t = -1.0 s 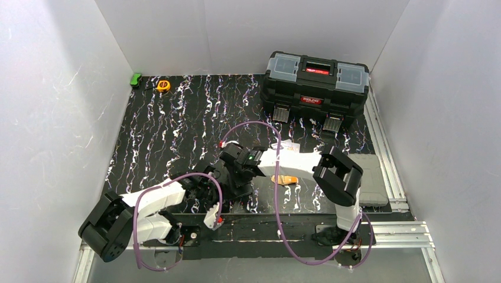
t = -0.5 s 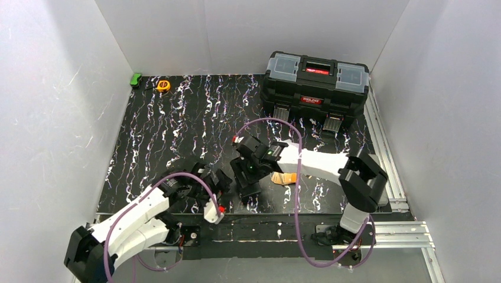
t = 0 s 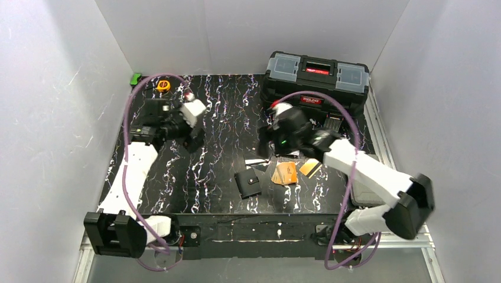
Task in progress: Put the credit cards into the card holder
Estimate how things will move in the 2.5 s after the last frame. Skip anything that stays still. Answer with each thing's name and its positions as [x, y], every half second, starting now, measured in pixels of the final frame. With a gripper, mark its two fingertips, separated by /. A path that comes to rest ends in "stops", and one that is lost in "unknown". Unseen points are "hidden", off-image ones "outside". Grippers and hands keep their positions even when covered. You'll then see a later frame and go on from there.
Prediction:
left gripper: [192, 152]/[200, 139] [183, 156]/[184, 138] [185, 160]/[184, 143] [184, 159]/[182, 142] [183, 158]/[181, 142] [191, 161]/[188, 145]
right gripper: [261, 145]/[265, 156] [321, 141]/[332, 149] [329, 149]/[342, 154] stops

